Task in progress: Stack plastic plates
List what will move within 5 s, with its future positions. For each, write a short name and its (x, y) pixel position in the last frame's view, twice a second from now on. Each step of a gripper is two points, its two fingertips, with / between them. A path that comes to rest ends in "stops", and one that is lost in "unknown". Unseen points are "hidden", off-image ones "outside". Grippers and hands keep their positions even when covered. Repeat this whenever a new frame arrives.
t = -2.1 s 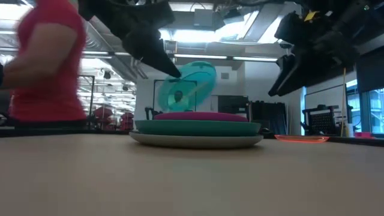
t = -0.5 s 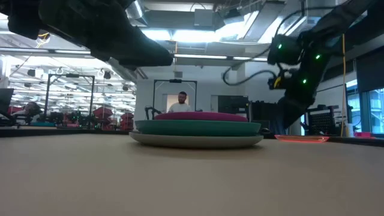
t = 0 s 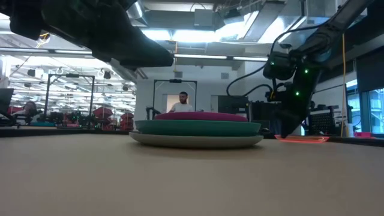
translucent orange plate: (302, 139) (302, 139) (277, 130) (248, 115) (222, 104) hidden hidden hidden hidden hidden hidden
robot's left gripper: (173, 62)/(169, 58) (171, 67)/(168, 63) (172, 68)/(169, 64) (172, 69)/(169, 65) (172, 69)/(169, 65) (172, 69)/(170, 65) (81, 90)/(74, 87) outside outside outside (27, 97)/(27, 97)
robot's right gripper: (285, 137)/(290, 133) (288, 141)/(290, 139) (273, 131)/(273, 131) (245, 102)/(245, 102) (224, 78)/(224, 78) (220, 97)/(219, 97) (223, 98)/(219, 98) (226, 103)/(222, 102) (225, 102)/(221, 102) (226, 103)/(222, 102) (234, 89)/(230, 89)

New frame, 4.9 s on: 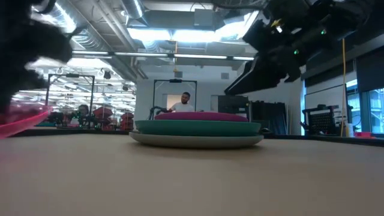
translucent pink plate: (6, 121) (169, 38) (190, 85) (195, 103) hidden hidden hidden hidden hidden hidden hidden
robot's left gripper: outside (142, 39)/(142, 39) (173, 70)/(173, 70) (180, 92)/(180, 92) (181, 93)/(184, 91) (184, 68)/(182, 63) (149, 48)/(148, 47) (123, 54)/(122, 54) (121, 60)/(120, 59) (119, 61)/(119, 61) (118, 62)/(117, 62)
robot's right gripper: (228, 93)/(225, 93) (258, 89)/(254, 91) (261, 96)/(257, 96) (261, 96)/(257, 96) (260, 96)/(257, 96) (258, 94)/(256, 95) (257, 81)/(254, 82) (269, 63)/(265, 67) (291, 60)/(290, 60) (299, 64)/(299, 64) (299, 64)/(299, 65)

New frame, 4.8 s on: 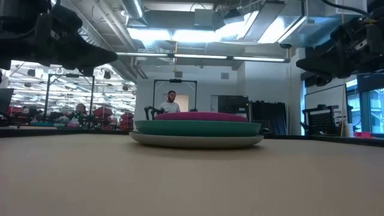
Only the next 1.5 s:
robot's left gripper: (117, 55)/(117, 55) (117, 62)/(117, 62) stops

